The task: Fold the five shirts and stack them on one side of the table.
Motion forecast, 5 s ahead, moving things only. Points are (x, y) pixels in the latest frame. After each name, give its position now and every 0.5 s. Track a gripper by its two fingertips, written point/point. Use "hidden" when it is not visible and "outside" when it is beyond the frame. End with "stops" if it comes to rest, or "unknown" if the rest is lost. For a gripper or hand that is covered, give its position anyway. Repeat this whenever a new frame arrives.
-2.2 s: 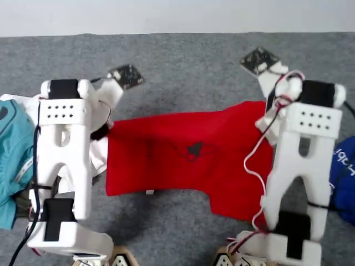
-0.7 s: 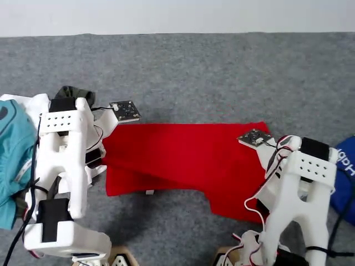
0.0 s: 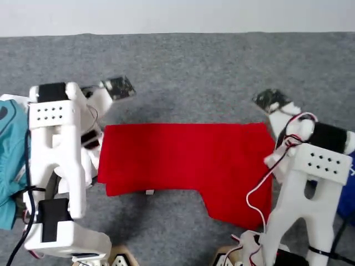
left gripper: (93, 157)/(100, 171) (98, 151)/(106, 162) (103, 145)/(112, 153) (109, 137)/(119, 144) (157, 154)/(162, 164) (215, 178)/(214, 192) (223, 198)/(219, 213) (224, 199)/(220, 214) (228, 200)/(225, 215) (229, 205)/(227, 213) (227, 186)/(227, 189)
right gripper: (275, 190)/(286, 182) (272, 166)/(283, 161) (270, 142)/(281, 139) (270, 123)/(280, 122) (308, 159)/(314, 162) (354, 206)/(354, 213) outside outside outside outside outside

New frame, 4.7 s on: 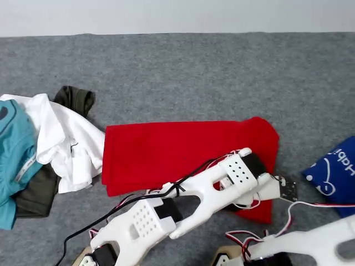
red shirt: (195, 162) (190, 157) (187, 153) stops
left gripper: (229, 206)/(227, 211) (226, 172)/(226, 175) (218, 150)/(219, 153) (208, 139)/(212, 147) (189, 125)/(198, 134) (137, 116)/(150, 121) (78, 128)/(91, 130) (57, 143)/(69, 143) (55, 144)/(67, 144) stops
right gripper: outside outside outside outside outside (280, 167)/(290, 167) (233, 155)/(243, 151) (218, 163)/(225, 160) (216, 175)/(222, 172) (217, 164)/(223, 161) (212, 160)/(218, 158)

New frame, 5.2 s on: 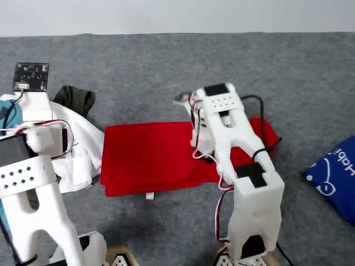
red shirt: (186, 155) (186, 155) (186, 155) (186, 155) (187, 155) (186, 155) (188, 155) (198, 154) (209, 154) (221, 153) (227, 152)
left gripper: (55, 145)/(67, 144) (19, 171)/(29, 167) (8, 195)/(17, 191) (18, 204)/(26, 202) (23, 208)/(30, 206) stops
right gripper: (208, 162)/(214, 160) (175, 143)/(183, 140) (136, 154)/(146, 149) (116, 168)/(130, 161) (108, 178)/(120, 170) (110, 178)/(116, 173) (122, 169)/(125, 167) (149, 160)/(152, 158) (176, 150)/(180, 149) (215, 151)/(219, 151) (245, 154)/(248, 154)

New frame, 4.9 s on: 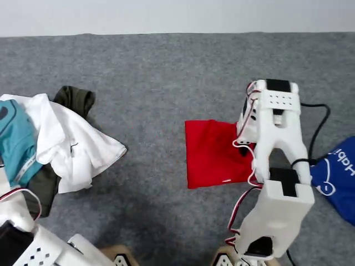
red shirt: (226, 152) (228, 151) (227, 151) (227, 151) (231, 150) (231, 150) (232, 147) stops
left gripper: (22, 209)/(29, 208) (22, 209)/(29, 208) (21, 209)/(28, 208) (21, 209)/(28, 208) (21, 209)/(28, 208) (21, 209)/(28, 208) (21, 209)/(28, 208) (29, 203)/(36, 202) (50, 192)/(56, 192) (71, 186)/(75, 187) (79, 185)/(84, 186)
right gripper: (243, 155)/(246, 155) (251, 151)/(256, 151) (268, 151)/(280, 154) (240, 152)/(251, 152) (269, 165)/(277, 167) (249, 145)/(258, 146) (247, 136)/(256, 136) (254, 138)/(264, 139) (259, 150)/(269, 152) (261, 165)/(272, 167) (244, 172)/(258, 173)

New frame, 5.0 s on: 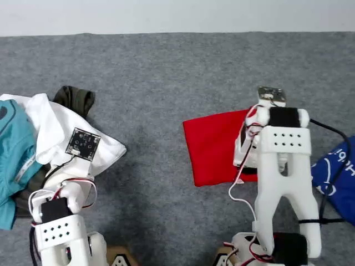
red shirt: (232, 147) (232, 147) (232, 147) (234, 147) (236, 144) (238, 139) (245, 136) (247, 137) stops
left gripper: (79, 185)/(84, 186) (81, 184)/(85, 185) (81, 185)/(86, 185) (82, 185)/(86, 186) (82, 186)/(87, 186) (83, 186)/(87, 186) (85, 185)/(89, 186) (85, 185)/(89, 186) (85, 184)/(89, 185) (90, 185)/(94, 186) (92, 186)/(96, 187)
right gripper: (244, 172)/(258, 173) (234, 165)/(248, 177) (224, 163)/(249, 180) (224, 161)/(250, 178) (234, 157)/(252, 169) (243, 154)/(260, 160) (260, 152)/(274, 146) (264, 153)/(278, 148) (256, 149)/(275, 149) (248, 144)/(271, 146) (244, 136)/(268, 137)

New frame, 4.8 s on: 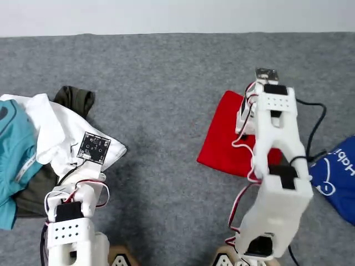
red shirt: (247, 137) (247, 137) (247, 136) (247, 136) (247, 136) (245, 136) (271, 120) (321, 134) (340, 161) (342, 168) (342, 169)
right gripper: (244, 139)/(268, 140) (245, 132)/(269, 132) (246, 127)/(270, 129) (246, 131)/(269, 135) (242, 138)/(260, 141) (244, 139)/(251, 140) (277, 118)/(281, 119) (332, 125)/(335, 128) (353, 152)/(353, 156) outside outside

